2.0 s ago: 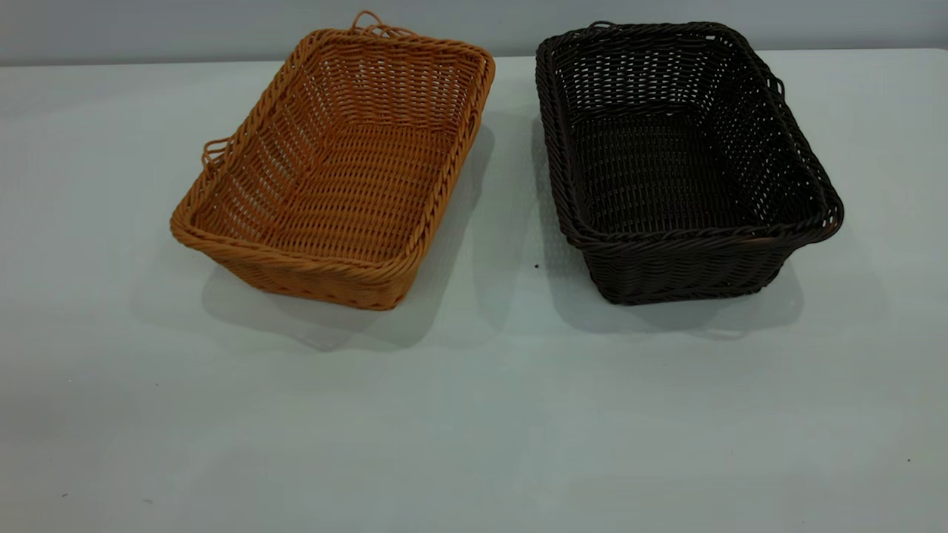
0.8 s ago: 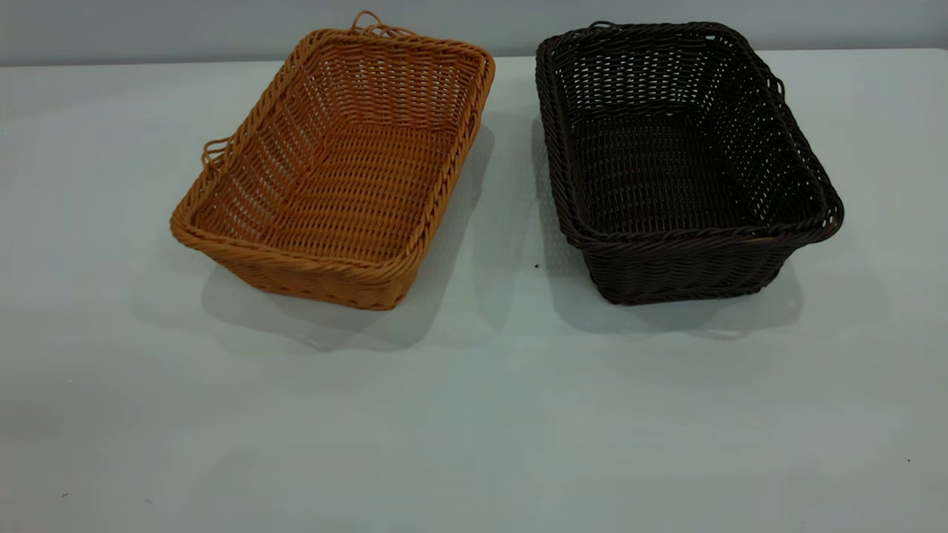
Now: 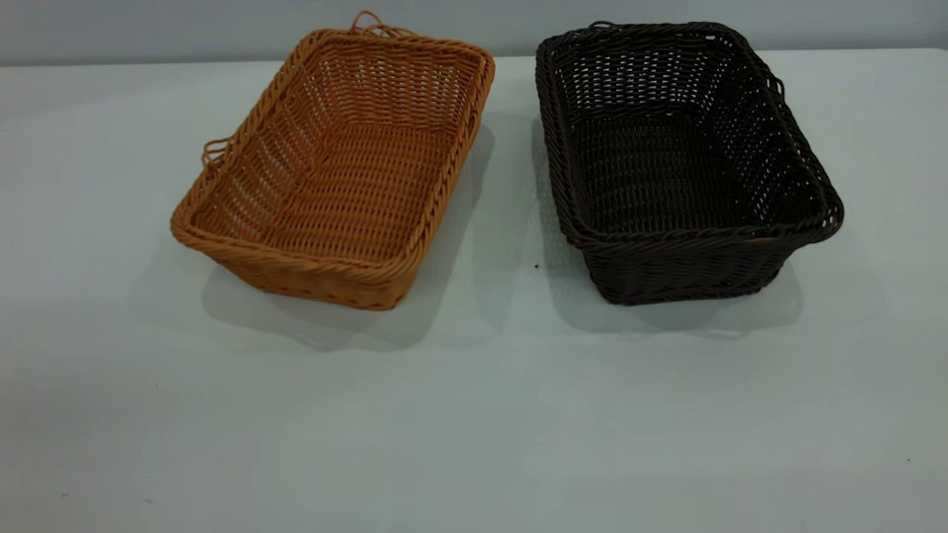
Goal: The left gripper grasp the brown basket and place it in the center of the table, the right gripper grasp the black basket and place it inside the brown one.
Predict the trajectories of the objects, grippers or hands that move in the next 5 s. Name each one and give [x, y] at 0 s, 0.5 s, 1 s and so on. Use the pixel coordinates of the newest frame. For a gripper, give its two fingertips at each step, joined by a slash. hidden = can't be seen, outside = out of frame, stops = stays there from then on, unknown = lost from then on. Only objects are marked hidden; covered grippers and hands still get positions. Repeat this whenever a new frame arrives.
black wicker basket: [677, 163] [677, 163] [677, 163] [677, 163] [677, 163] [677, 163] [677, 163] [677, 163] [681, 161] [681, 148] [674, 47]
robot's left gripper: outside outside outside outside outside outside/[47, 43] [145, 92]/[206, 93] [215, 161]/[268, 165] [242, 163]/[273, 166] [258, 179]/[268, 180] [252, 174]/[258, 175]
robot's right gripper: outside outside [708, 160]/[780, 195] [543, 218]/[587, 289] [632, 232]/[662, 295] [673, 239]/[696, 297] [668, 236]/[689, 292] [674, 245]/[695, 297] [675, 268]/[690, 305] [678, 278]/[684, 293] [720, 161]/[726, 171]

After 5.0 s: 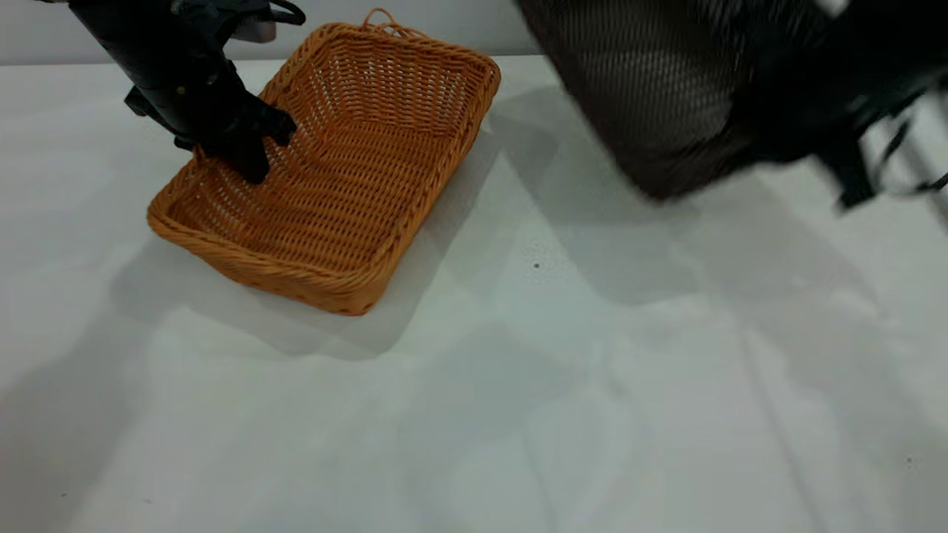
brown wicker basket: [329, 172] [403, 207] [438, 219] [443, 223] [450, 231] [450, 231] [450, 231] [453, 230] [463, 226] stops
black wicker basket: [674, 47] [690, 2] [690, 0] [716, 0] [751, 0] [730, 7] [494, 75] [452, 169] [469, 177] stops
robot's left gripper: [252, 174]/[258, 175] [360, 152]/[362, 159] [425, 152]/[425, 159] [431, 148]/[432, 169] [438, 50]/[441, 102] outside outside outside outside outside outside
robot's right gripper: [720, 161]/[726, 171] [751, 38]/[757, 50] [745, 6]/[751, 18] outside outside outside [663, 87]/[673, 91] [617, 186]/[627, 188] [628, 186]/[646, 189] [640, 169]/[699, 172] outside

